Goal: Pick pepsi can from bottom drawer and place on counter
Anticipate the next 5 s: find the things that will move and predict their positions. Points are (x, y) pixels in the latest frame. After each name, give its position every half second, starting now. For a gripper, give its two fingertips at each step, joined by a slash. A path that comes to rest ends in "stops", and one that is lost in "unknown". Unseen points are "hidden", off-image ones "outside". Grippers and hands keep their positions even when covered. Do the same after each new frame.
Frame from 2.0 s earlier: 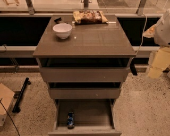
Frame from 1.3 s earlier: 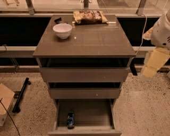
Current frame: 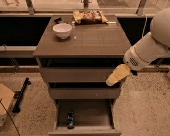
robot gripper with yellow fingers: (108, 84)/(130, 56) (103, 86)/(126, 60) (99, 89)/(122, 65) (93, 91)/(117, 72) (89, 93)/(112, 79) (87, 94)/(109, 83) (84, 96)/(106, 86) (80, 96)/(102, 90) (75, 98)/(97, 95) (73, 101)/(95, 100) (72, 102)/(95, 101)

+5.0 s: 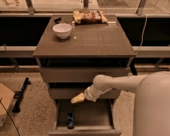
robot gripper with yellow fingers: (72, 102)/(95, 101) (70, 103)/(93, 104) (68, 104)/(91, 107) (67, 106)/(89, 110) (67, 106)/(89, 110) (65, 108)/(86, 113) (63, 110)/(84, 115) (62, 112)/(82, 118) (62, 114)/(81, 121) (63, 117)/(81, 124) (64, 120)/(82, 126)

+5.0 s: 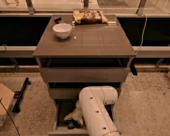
blue pepsi can: (71, 120) (73, 121) (73, 119) (74, 117) (77, 117) (83, 116) (90, 114) (95, 109) (99, 104) (100, 96) (100, 87)
robot gripper with yellow fingers: (64, 120)/(82, 126) (67, 121)/(78, 125) (68, 119)/(77, 123) (69, 117)/(77, 121) (72, 117)/(80, 121) (78, 116)/(84, 119) (85, 115)/(89, 114) (90, 111)/(93, 109) (93, 107)/(97, 103) (94, 101)/(97, 94) (94, 92)/(97, 85)

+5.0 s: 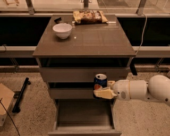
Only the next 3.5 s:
blue pepsi can: (100, 87) (99, 81) (97, 76) (96, 68) (96, 54) (95, 41) (94, 29) (95, 28)
robot gripper with yellow fingers: (94, 92)/(97, 85) (93, 87)/(96, 79) (91, 82)/(94, 73) (90, 74)/(93, 64) (89, 61)/(93, 50) (88, 48)/(92, 37) (87, 37)/(91, 26) (88, 34)/(92, 25)

